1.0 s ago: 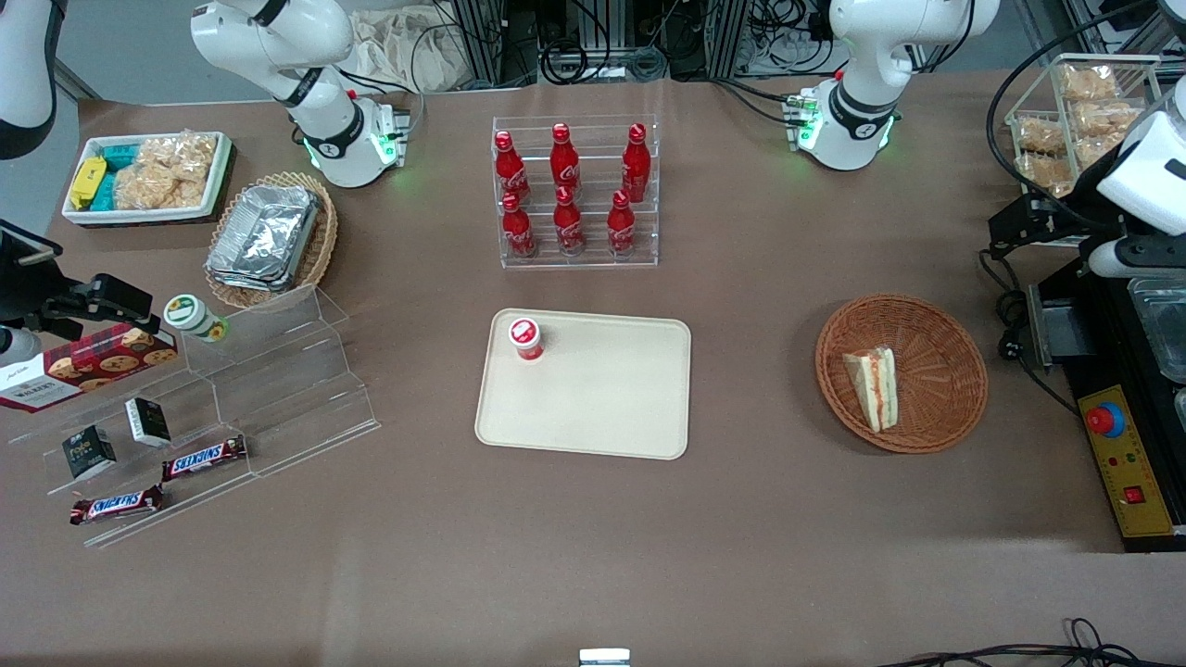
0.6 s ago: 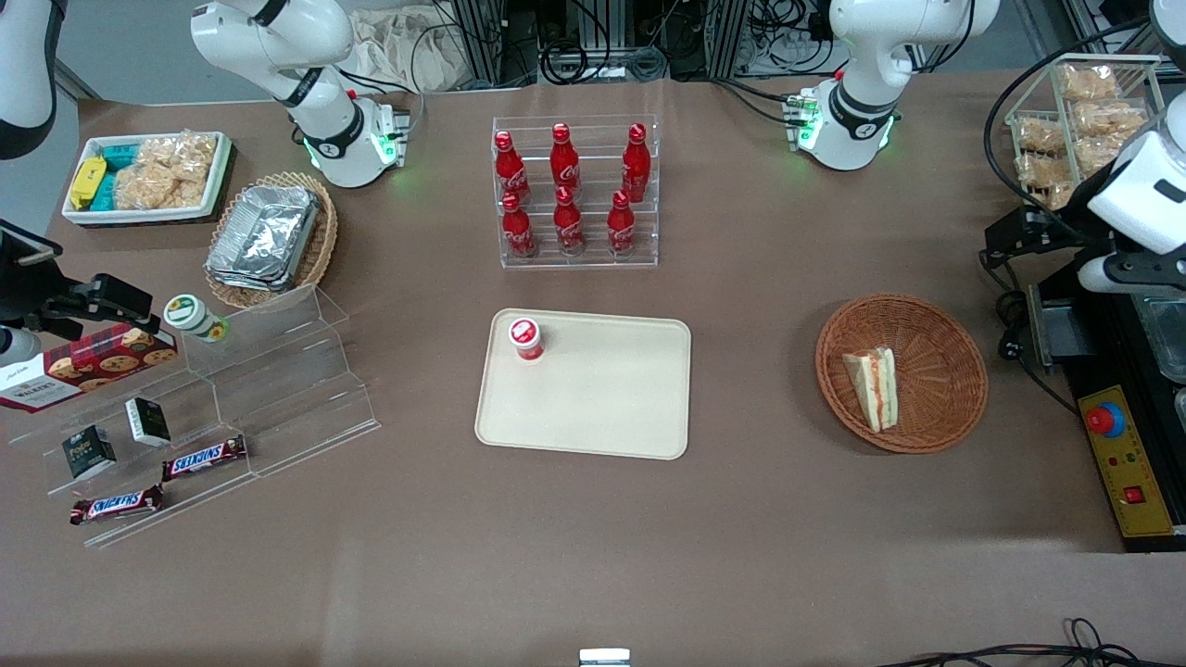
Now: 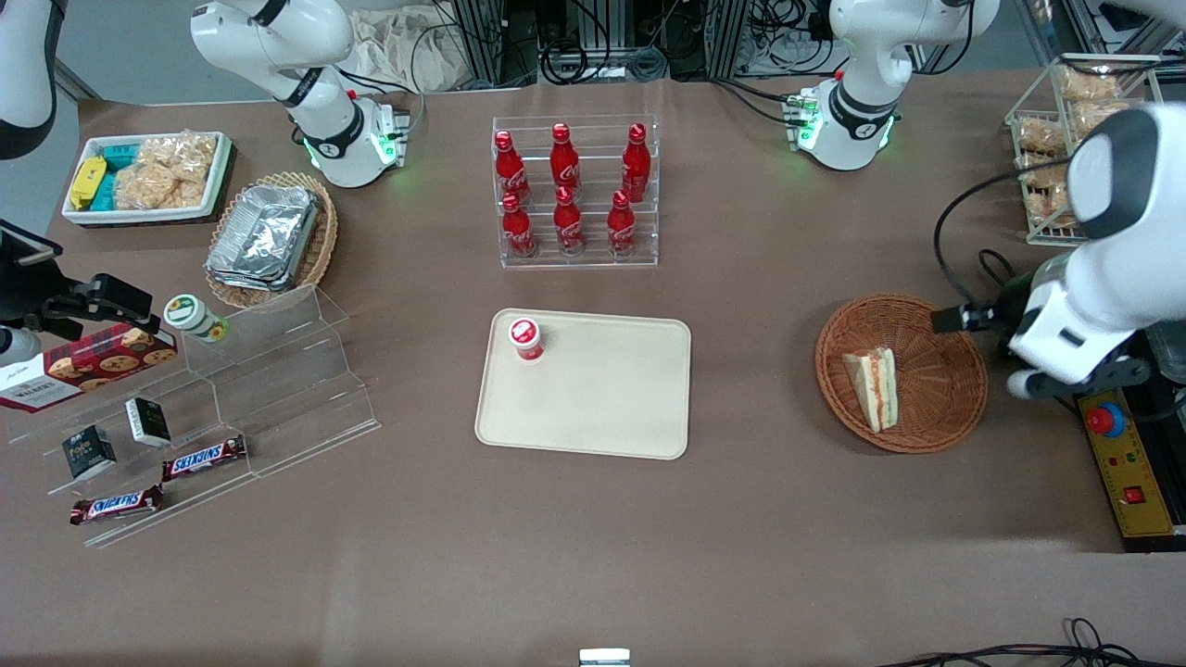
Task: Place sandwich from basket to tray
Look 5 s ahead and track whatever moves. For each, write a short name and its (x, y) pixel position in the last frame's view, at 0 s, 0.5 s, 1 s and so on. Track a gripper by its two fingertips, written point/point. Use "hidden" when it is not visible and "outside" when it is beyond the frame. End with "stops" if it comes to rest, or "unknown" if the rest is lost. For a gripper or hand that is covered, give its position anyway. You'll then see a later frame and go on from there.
wrapped triangular sandwich: (873, 387) (873, 387) (873, 387) (881, 391) (866, 388) (794, 365) (723, 342) hidden hidden hidden (650, 391)
gripper: (941, 335)/(1007, 324) (871, 381)/(924, 368) (852, 376)/(902, 365) (867, 379)/(890, 374) (911, 366)/(926, 363) (866, 302)/(877, 299) (706, 277)/(716, 273) (662, 355)/(670, 351) (642, 378)/(650, 374) (634, 396)/(669, 379) (736, 403)/(788, 369)

